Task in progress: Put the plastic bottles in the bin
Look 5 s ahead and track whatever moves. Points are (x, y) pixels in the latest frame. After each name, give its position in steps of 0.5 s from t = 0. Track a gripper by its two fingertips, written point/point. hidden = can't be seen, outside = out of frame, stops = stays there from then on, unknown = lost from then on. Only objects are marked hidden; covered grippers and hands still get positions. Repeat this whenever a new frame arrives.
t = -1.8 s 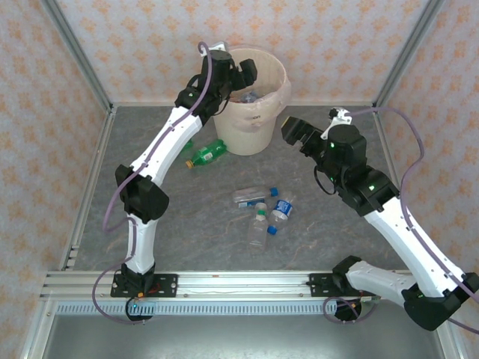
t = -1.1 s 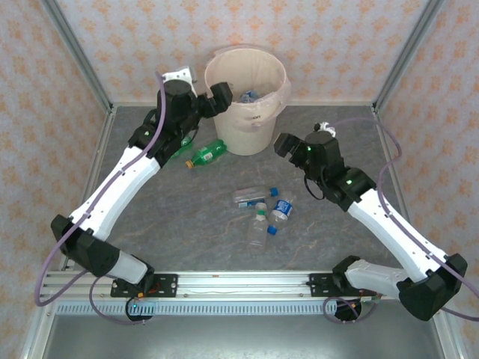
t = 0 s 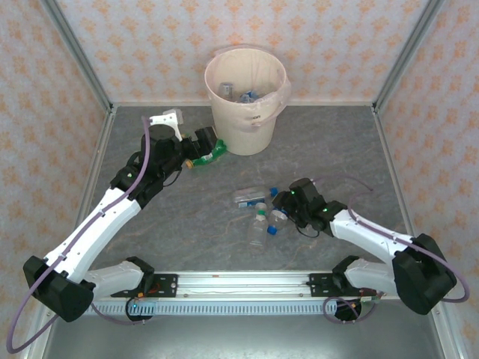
round clear bottle with blue label: (281, 212) (282, 213) (286, 175) (289, 136) (272, 99) (255, 69) (255, 70) (248, 84) (245, 89) stops
robot's left gripper: (184, 136)/(210, 130) (188, 138)/(214, 132) (193, 131)/(218, 126) (196, 126)/(222, 121) (185, 123)/(212, 118) (170, 131)/(198, 124) (167, 132)/(195, 125) (167, 133)/(195, 126) (168, 133)/(195, 126) (179, 139)/(204, 133) (182, 145)/(206, 141)
robot's right gripper: (277, 202)/(291, 213) (277, 207)/(290, 217) (279, 192)/(291, 200) (284, 137)/(298, 145) (266, 77)/(282, 84) (244, 61)/(260, 66) (252, 60)/(267, 66) (246, 57)/(273, 68) (249, 55)/(276, 67) (256, 68)/(285, 79) (272, 101)/(300, 112)

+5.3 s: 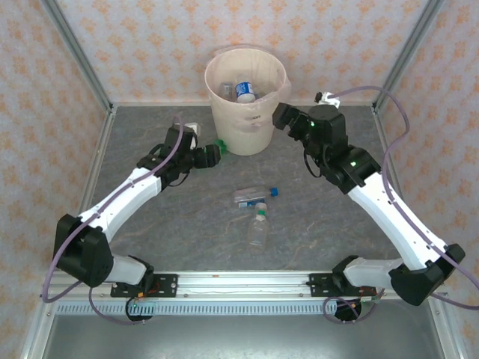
clear bottle with green neck band: (258, 228) (258, 228) (258, 228) (260, 228) (264, 226) (266, 224) (266, 220) (274, 198) (277, 136) (265, 90) hidden
robot's left gripper: (194, 153)/(215, 151) (225, 176)/(243, 183) (245, 203)/(262, 212) (258, 219)/(278, 227) (254, 219)/(274, 228) (246, 224)/(266, 233) (247, 228)/(266, 240) (257, 217)/(270, 225) (266, 150)/(283, 153) (251, 91)/(269, 90) (255, 78)/(271, 77)
robot's right gripper: (282, 108)/(310, 119) (290, 114)/(319, 126) (291, 119)/(320, 131) (303, 128)/(332, 140) (310, 132)/(339, 143) (310, 135)/(338, 147) (310, 135)/(339, 147) (310, 135)/(339, 147) (311, 134)/(339, 146) (311, 131)/(339, 143) (304, 125)/(332, 134)

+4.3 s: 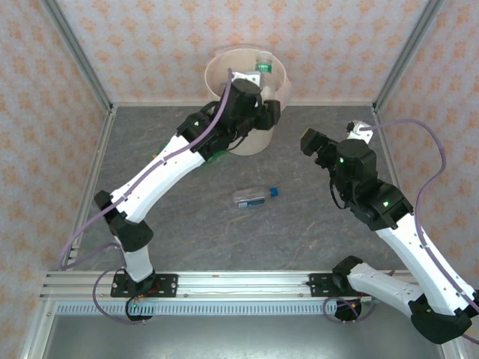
clear bottle with green neck band: (265, 90) hidden hidden hidden (254, 87) stops
square clear bottle with blue cap: (254, 197) (254, 197) (254, 197) (254, 197) (254, 197) (254, 197) (254, 197) (254, 197) (254, 197) (249, 193) (246, 181)
robot's left gripper: (255, 105)/(273, 106) (253, 81)/(270, 80) (252, 76)/(275, 73) (250, 73)/(279, 69) (236, 67)/(267, 62) (208, 109)/(235, 107) (215, 168)/(237, 174) (243, 178)/(261, 192) (248, 185)/(262, 202) (252, 189)/(259, 199) (252, 179)/(261, 188)
robot's right gripper: (312, 132)/(340, 144) (304, 128)/(332, 137) (305, 125)/(333, 134) (305, 125)/(334, 134) (303, 125)/(331, 134) (292, 126)/(319, 134) (290, 126)/(318, 134) (292, 128)/(319, 136) (296, 129)/(323, 137) stops

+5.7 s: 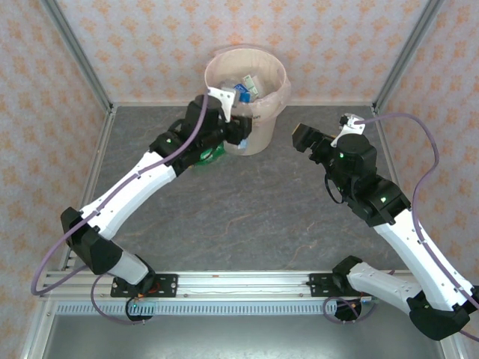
square clear bottle with blue cap: (239, 126) (224, 73) (229, 67) (227, 71) (225, 75) stops
robot's left gripper: (236, 117)/(248, 120) (216, 67)/(229, 65) (220, 61)/(233, 59) (210, 67)/(239, 64) (208, 52)/(238, 49) (211, 58)/(238, 57) (211, 71)/(237, 67) (186, 56)/(215, 52) (164, 128)/(188, 124) (173, 156)/(195, 152) (181, 163)/(202, 162)
robot's right gripper: (302, 126)/(329, 137) (300, 126)/(327, 136) (299, 126)/(327, 136) (297, 126)/(324, 136) (294, 125)/(321, 135) (294, 125)/(322, 135) (295, 125)/(322, 135) (284, 125)/(311, 133) (271, 125)/(297, 132) (267, 121)/(293, 128) (267, 120)/(293, 127)

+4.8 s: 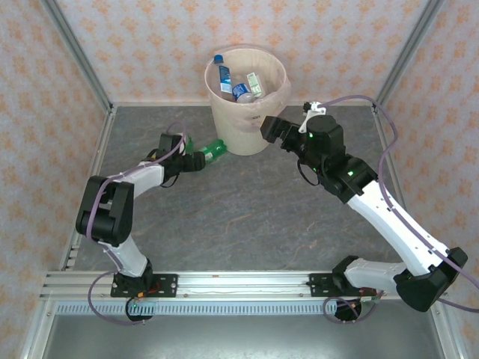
green bottle with yellow cap: (207, 153) (209, 154) (209, 155) (207, 157) (204, 132) (202, 88) (205, 54) (231, 60) (257, 65) (267, 77) (268, 82)
robot's left gripper: (179, 161)/(200, 159) (187, 163)/(206, 163) (197, 166)/(212, 168) (202, 174)/(206, 174) (188, 168)/(193, 168) (170, 112)/(176, 113) (202, 73)/(208, 75) (241, 81)/(246, 82) (249, 88)/(254, 89) (244, 82)/(264, 85) (221, 68)/(251, 70)
robot's right gripper: (267, 120)/(293, 128) (267, 120)/(293, 127) (267, 120)/(293, 127) (267, 123)/(293, 130) (269, 124)/(295, 131) (271, 122)/(297, 129) (279, 114)/(306, 122) (285, 113)/(312, 122) (288, 117)/(315, 127) (292, 118)/(318, 129) (283, 111)/(311, 121)

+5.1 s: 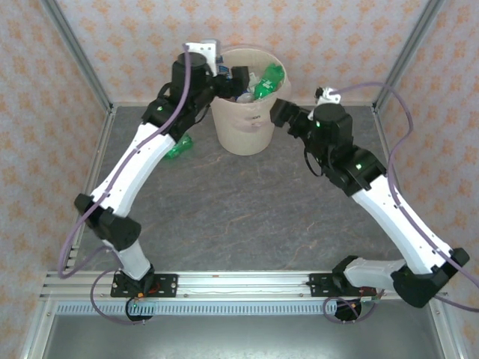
green bottle with yellow cap: (174, 147) (174, 147) (174, 147) (174, 147) (174, 147) (174, 148) (175, 149) (176, 148) (176, 147) (173, 141) (169, 112)
robot's left gripper: (210, 69)/(241, 68) (171, 97)/(201, 91) (160, 113)/(189, 107) (154, 120)/(183, 113) (149, 129)/(174, 120) (147, 147)/(168, 136) (158, 157)/(176, 147) (168, 162)/(183, 154) (172, 164)/(181, 161) (172, 160)/(175, 159) (166, 134)/(170, 133)
robot's right gripper: (279, 103)/(308, 113) (266, 61)/(292, 72) (245, 67)/(268, 77) (246, 67)/(269, 77) (256, 57)/(281, 68) (263, 86)/(290, 95) (267, 93)/(293, 101) (267, 98)/(292, 106) (270, 98)/(296, 106) (272, 101)/(298, 110) (276, 99)/(301, 108)

